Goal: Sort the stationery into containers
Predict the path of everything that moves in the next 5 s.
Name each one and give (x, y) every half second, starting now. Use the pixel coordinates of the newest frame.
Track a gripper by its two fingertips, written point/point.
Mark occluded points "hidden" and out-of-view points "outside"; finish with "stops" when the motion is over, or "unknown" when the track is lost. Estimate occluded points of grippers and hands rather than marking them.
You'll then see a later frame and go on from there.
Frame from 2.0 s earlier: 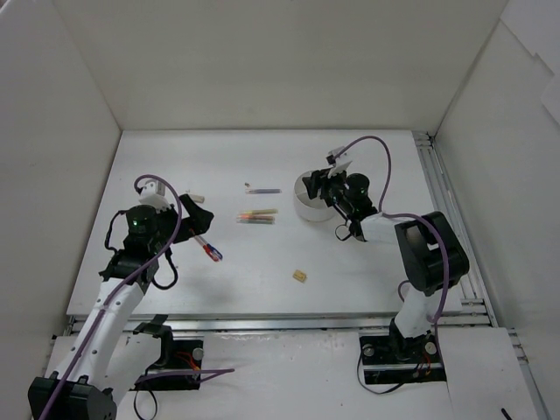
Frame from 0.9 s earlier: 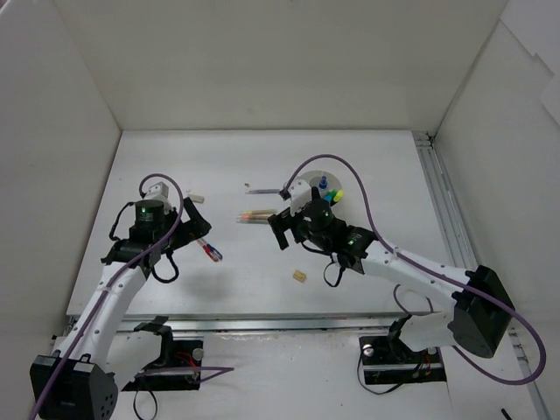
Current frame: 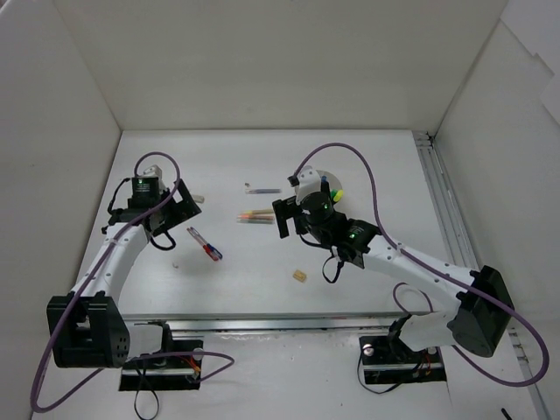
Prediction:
red pen: (202, 244) (202, 244) (202, 244) (202, 244) (199, 245) (202, 244) (217, 234) (226, 228) (228, 228) (236, 225) (254, 218)
robot's left gripper: (174, 225)/(200, 211) (178, 247)/(202, 231) (187, 255)/(207, 244) (192, 255)/(207, 247) (199, 253)/(203, 251) (199, 249)/(200, 249) (225, 239)/(225, 239) (233, 238)/(233, 237) (235, 234)/(235, 234) (229, 242)/(241, 228) (194, 238)/(217, 219)
robot's right gripper: (278, 218)/(307, 207) (278, 226)/(307, 215) (282, 231)/(312, 221) (287, 232)/(317, 223) (291, 233)/(321, 224) (288, 242)/(315, 229) (251, 257)/(272, 237) (232, 257)/(248, 242) (237, 248)/(239, 246) (243, 244)/(244, 243) (294, 224)/(295, 223)

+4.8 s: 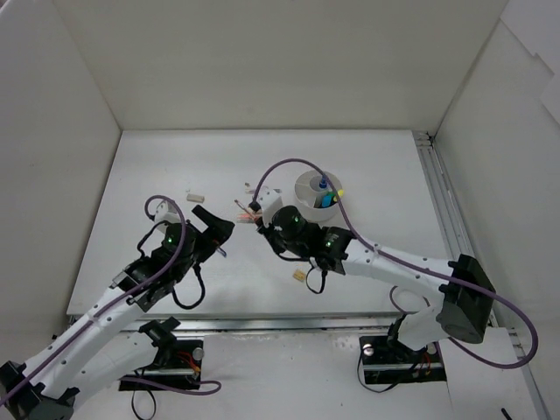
red pen: (254, 218) hidden hidden hidden (323, 207) hidden hidden hidden hidden hidden (331, 204)
chunky yellow highlighter: (336, 198) hidden hidden hidden hidden hidden hidden hidden hidden (339, 182) (339, 182)
chunky blue highlighter: (326, 202) hidden hidden hidden hidden hidden hidden hidden hidden (339, 192) (339, 192)
robot's left gripper: (211, 243)/(232, 224) (174, 242)/(198, 222) (164, 243)/(191, 223) (168, 242)/(194, 224) (169, 241)/(194, 223) (172, 247)/(197, 230) (183, 251)/(207, 234) (191, 238)/(209, 221) (199, 244)/(212, 233) (208, 240)/(208, 240) (222, 228)/(222, 228)
robot's right gripper: (266, 234)/(267, 233) (321, 213)/(322, 212) (333, 203)/(334, 202) (333, 197)/(333, 196) (327, 204)/(328, 192) (317, 202)/(330, 171) (309, 205)/(341, 198) (324, 204)/(359, 205) (330, 207)/(365, 210) (332, 209)/(368, 211) (274, 248)/(300, 230)

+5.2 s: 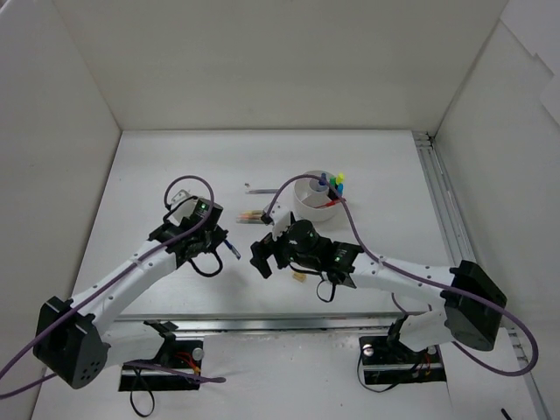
blue pen: (224, 240) (222, 235) (224, 236) (251, 219) hidden hidden hidden hidden hidden hidden hidden
robot's left gripper: (222, 235)/(222, 235) (224, 235)/(224, 235) (226, 238)/(227, 238) (208, 246)/(231, 225) (188, 248)/(212, 227) (192, 250)/(217, 232) (189, 248)/(214, 230) (190, 249)/(215, 232) (194, 250)/(219, 234) (193, 244)/(218, 227) (174, 243)/(199, 224)
robot's right gripper: (251, 261)/(273, 241) (233, 260)/(251, 242) (237, 257)/(238, 255) (259, 240)/(261, 238) (327, 221)/(328, 218) (358, 203)/(358, 201) (349, 198)/(349, 196) (343, 201)/(343, 199) (338, 210)/(338, 180) (322, 198)/(332, 166) (286, 189)/(318, 178)

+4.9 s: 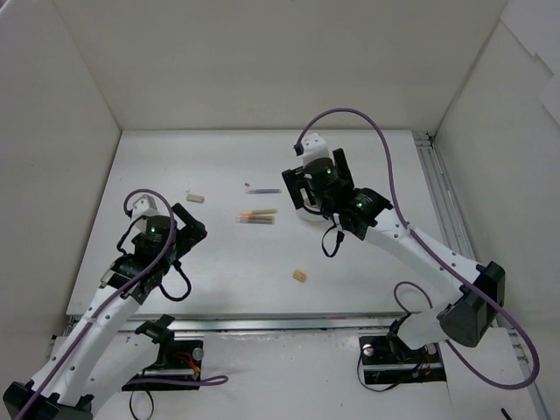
slim grey-green highlighter: (255, 221) (255, 221) (255, 221) (255, 221) (255, 221) (255, 221) (257, 224) (264, 235) (268, 241) (272, 244) (276, 247)
slim orange highlighter: (256, 217) (256, 217) (256, 217) (256, 217) (256, 217) (256, 217) (258, 220) (264, 231) (270, 238) (273, 239) (275, 239)
robot's left gripper: (177, 244)/(202, 225) (194, 230)/(223, 218) (247, 212)/(267, 224) (250, 219)/(270, 229) (251, 226)/(272, 237) (248, 208)/(270, 221) (248, 219)/(269, 231) (261, 231)/(275, 241) (271, 238)/(274, 240) (272, 237)/(273, 238) (263, 238)/(275, 246)
robot's right gripper: (299, 189)/(331, 176) (286, 209)/(316, 201) (310, 218)/(341, 211) (320, 223)/(352, 217) (321, 224)/(352, 218) (323, 225)/(354, 219) (325, 226)/(357, 220) (326, 226)/(358, 221) (327, 228)/(358, 223) (325, 230)/(356, 224) (320, 235)/(350, 228)

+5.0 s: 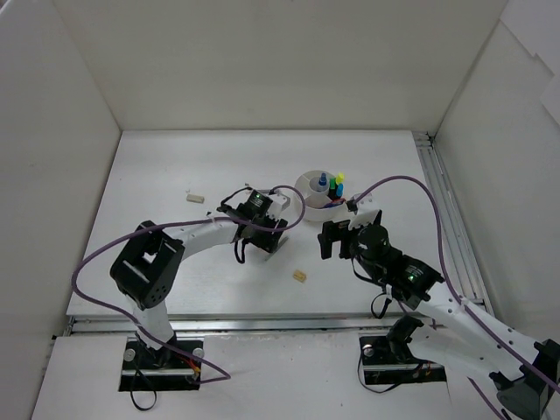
slim grey-green highlighter: (277, 248) (272, 243) (273, 244) (274, 245) (272, 244) (274, 244) (276, 246) (279, 248) (275, 230) (274, 222) (274, 221)
slim orange highlighter: (275, 239) hidden (277, 238) hidden hidden hidden (272, 242) hidden (261, 225) hidden hidden
robot's left gripper: (263, 240)/(276, 247) (270, 239)/(274, 242) (273, 238)/(273, 238) (266, 242)/(278, 250) (267, 238)/(277, 244) (267, 232)/(287, 246) (272, 247)/(289, 259) (282, 253)/(283, 254) (279, 232)/(279, 232) (272, 221)/(272, 220) (279, 224)/(279, 224)
robot's right gripper: (320, 235)/(350, 228) (319, 236)/(349, 228) (318, 236)/(348, 228) (318, 236)/(348, 228) (318, 236)/(348, 229) (318, 238)/(348, 230) (321, 239)/(351, 231) (323, 239)/(353, 232) (312, 250)/(340, 235) (283, 243)/(309, 229) (275, 238)/(288, 230)

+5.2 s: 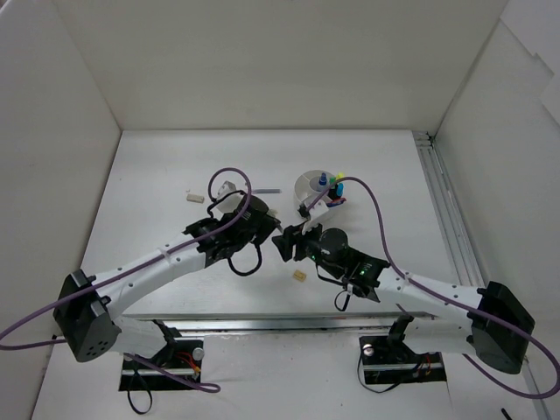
robot's left gripper: (278, 224)/(278, 223) (278, 223)/(278, 222) (246, 223)/(272, 206) (207, 219)/(239, 211) (203, 222)/(234, 218) (221, 225)/(250, 229) (231, 235)/(256, 244) (239, 234)/(261, 242) (253, 227)/(260, 230) (265, 235)/(266, 235) (272, 225)/(273, 225)
robot's right gripper: (274, 238)/(286, 231) (280, 234)/(282, 234) (312, 220)/(314, 219) (321, 197)/(322, 196) (312, 196)/(314, 194) (309, 193)/(310, 191) (299, 199)/(313, 184) (309, 203)/(338, 184) (314, 211)/(344, 194) (323, 217)/(354, 203) (317, 237)/(346, 226)

